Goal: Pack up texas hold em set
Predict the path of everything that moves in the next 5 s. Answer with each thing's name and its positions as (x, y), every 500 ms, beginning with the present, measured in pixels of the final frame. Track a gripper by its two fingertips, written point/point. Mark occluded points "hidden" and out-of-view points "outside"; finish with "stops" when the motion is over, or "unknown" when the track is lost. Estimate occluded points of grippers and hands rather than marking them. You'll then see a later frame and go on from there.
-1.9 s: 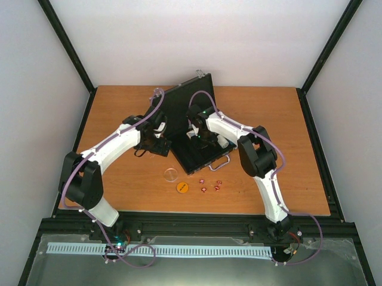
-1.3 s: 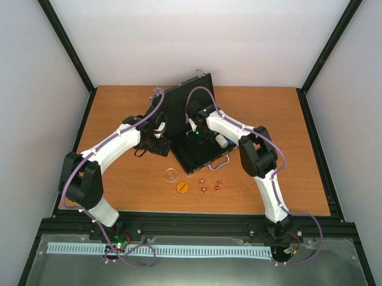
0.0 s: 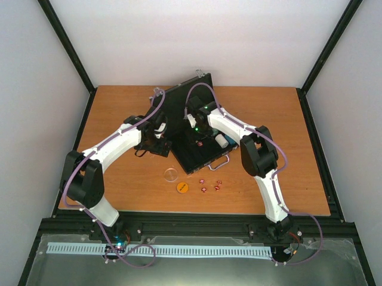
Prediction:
robot's right gripper: (190, 143)/(199, 139) (191, 145)/(201, 141) (187, 149)/(197, 146) (192, 148)/(202, 144) (184, 151)/(194, 147) (188, 152)/(198, 147) (185, 154)/(194, 150) (196, 158)/(206, 152) (198, 183)/(208, 174) (198, 185)/(207, 177) (200, 182)/(202, 180)

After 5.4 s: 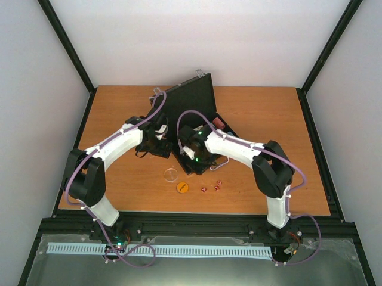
robot's right gripper: (199, 172)/(201, 171) (204, 144)/(206, 143) (200, 140)/(203, 139) (196, 141)/(204, 139) (193, 140)/(200, 138) (196, 142)/(204, 140) (201, 145)/(209, 142) (201, 146)/(209, 142) (208, 167)/(219, 162) (213, 183)/(224, 179) (216, 183)/(221, 182)

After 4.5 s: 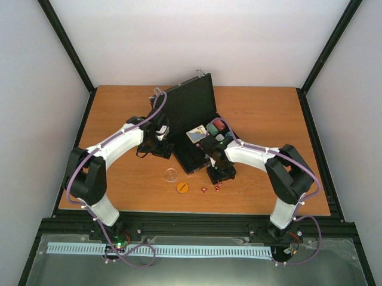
red die: (219, 182) hidden hidden hidden hidden hidden hidden (202, 144) (201, 144) (201, 144) hidden
robot's right gripper: (214, 183)/(224, 180) (217, 183)/(221, 182) (213, 167)/(215, 166) (209, 143)/(211, 142) (207, 139)/(209, 138) (205, 139)/(208, 138) (201, 142)/(208, 139) (198, 142)/(206, 140) (194, 145)/(201, 143) (196, 135)/(208, 131) (212, 176)/(224, 170)

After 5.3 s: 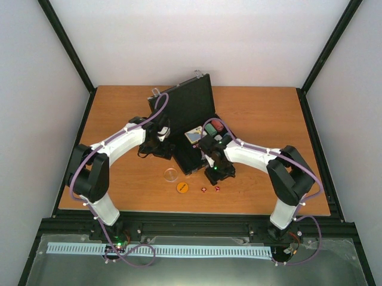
red die: (217, 188) (217, 188) hidden hidden hidden hidden hidden hidden (204, 142) hidden hidden
robot's right gripper: (212, 184)/(224, 177) (214, 187)/(222, 183) (215, 190)/(222, 186) (217, 186)/(220, 185) (208, 148)/(211, 147) (204, 138)/(207, 137) (203, 140)/(205, 138) (200, 141)/(208, 137) (199, 140)/(208, 137) (196, 139)/(204, 136) (193, 145)/(201, 142)

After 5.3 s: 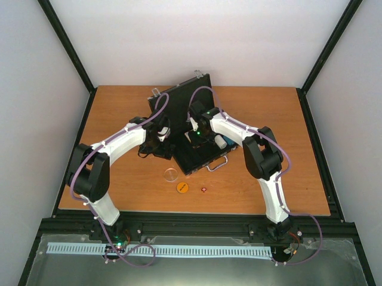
robot's right gripper: (192, 145)/(200, 142) (191, 145)/(198, 142) (190, 145)/(199, 141) (190, 144)/(199, 140) (190, 145)/(199, 142) (190, 146)/(199, 143) (190, 145)/(199, 141) (196, 137)/(206, 132) (199, 139)/(210, 135) (200, 143)/(211, 138) (202, 145)/(212, 140)

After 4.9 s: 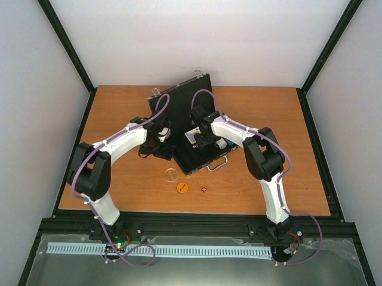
robot's right gripper: (202, 145)/(212, 140) (200, 140)/(210, 135) (202, 142)/(212, 136) (201, 143)/(211, 138) (198, 137)/(208, 132) (198, 175)/(208, 168) (198, 187)/(207, 180) (199, 191)/(207, 184) (202, 190)/(204, 188) (201, 178)/(204, 175) (210, 167)/(218, 163)

